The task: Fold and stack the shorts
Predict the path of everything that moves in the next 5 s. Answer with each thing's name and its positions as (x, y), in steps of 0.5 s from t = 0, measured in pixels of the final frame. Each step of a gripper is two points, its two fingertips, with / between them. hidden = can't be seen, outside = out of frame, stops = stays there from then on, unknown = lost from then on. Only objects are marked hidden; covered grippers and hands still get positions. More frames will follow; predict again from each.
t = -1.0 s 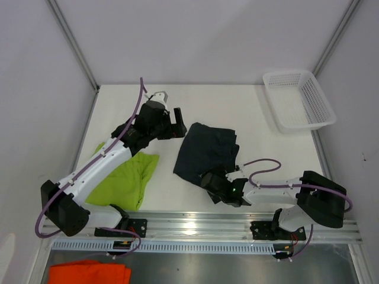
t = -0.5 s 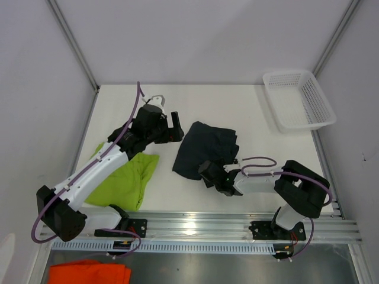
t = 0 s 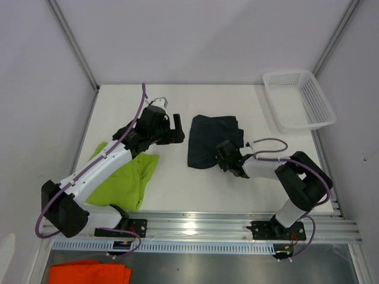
dark navy shorts: (214, 141) (206, 161) (216, 166) (220, 168) (220, 168) (220, 168) (220, 168) (219, 169) (215, 167) (204, 161) (189, 154)
robot's left gripper: (163, 137)/(183, 135) (170, 136)/(189, 135) (188, 147)/(204, 149) (185, 159)/(201, 159) (188, 160)/(204, 160) (185, 160)/(202, 160) (192, 162)/(202, 162) (196, 161)/(201, 162) (199, 160)/(199, 160) (195, 150)/(195, 150) (179, 139)/(179, 139)
robot's right gripper: (217, 158)/(217, 158) (232, 177)/(232, 177) (239, 169)/(243, 170) (237, 165)/(248, 169) (240, 165)/(251, 170) (243, 167)/(255, 173) (243, 168)/(249, 171) (243, 173)/(244, 173) (243, 173)/(243, 173) (234, 163)/(234, 163) (211, 154)/(211, 154)

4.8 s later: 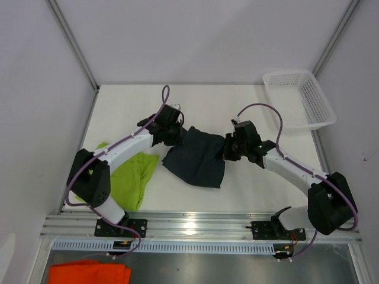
dark navy shorts: (197, 157) (166, 153) (124, 167) (116, 173) (112, 177) (111, 181) (112, 184) stops
robot's left gripper: (182, 143)/(182, 143) (151, 133)/(151, 133) (106, 153)/(106, 153) (86, 165)/(86, 165) (88, 168)/(88, 168) (78, 178)/(94, 162) (79, 173)/(94, 156) (87, 160)/(102, 144) (84, 145)/(100, 130) (91, 142)/(107, 128) (109, 135)/(125, 123)
robot's right gripper: (217, 156)/(217, 156) (186, 153)/(186, 153) (146, 169)/(146, 169) (130, 170)/(130, 170) (127, 179)/(127, 179) (128, 182)/(128, 182) (139, 181)/(151, 180) (141, 172)/(152, 171) (118, 168)/(126, 166) (120, 180)/(127, 180) (150, 135)/(160, 133)

